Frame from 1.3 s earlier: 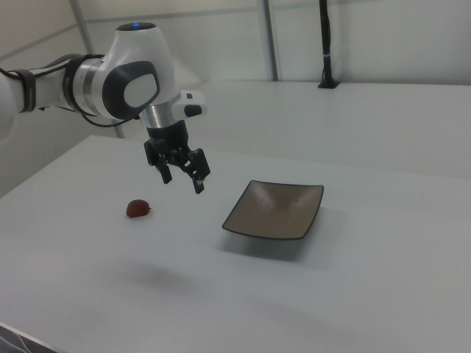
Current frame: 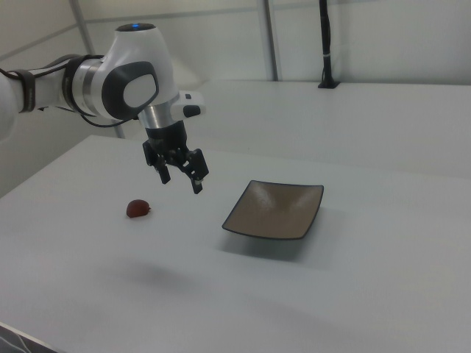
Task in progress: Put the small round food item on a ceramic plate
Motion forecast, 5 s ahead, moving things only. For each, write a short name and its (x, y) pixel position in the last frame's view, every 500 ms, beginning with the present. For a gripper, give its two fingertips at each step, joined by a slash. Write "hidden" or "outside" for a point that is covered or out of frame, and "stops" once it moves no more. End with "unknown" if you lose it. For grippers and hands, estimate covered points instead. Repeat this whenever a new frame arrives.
small round reddish-brown food item: (138, 208) (138, 208) (138, 208) (138, 208) (138, 208) (138, 208) (139, 209) (151, 202) (163, 194) (187, 194) (225, 200)
gripper: (199, 191)/(170, 182) (179, 189)/(156, 176) (153, 186)/(139, 170) (128, 189)/(123, 169) (130, 197)/(126, 177) (140, 210)/(135, 191) (142, 214)/(138, 201) (142, 209)/(141, 206) (154, 207)/(152, 205) (198, 184)/(195, 184) (249, 183)/(244, 183)

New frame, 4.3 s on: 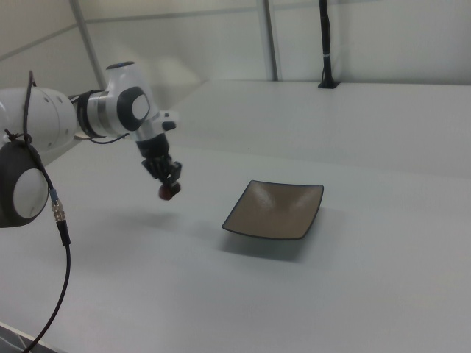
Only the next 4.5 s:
small round reddish-brown food item: (169, 190) (208, 197) (246, 204) (284, 211) stops
gripper: (174, 193)/(171, 192) (227, 185)/(223, 184) (279, 189)/(267, 188) (298, 200)/(270, 198) (296, 200)/(268, 197) (244, 194)/(217, 187) (208, 191)/(179, 183) (194, 191)/(165, 183) stops

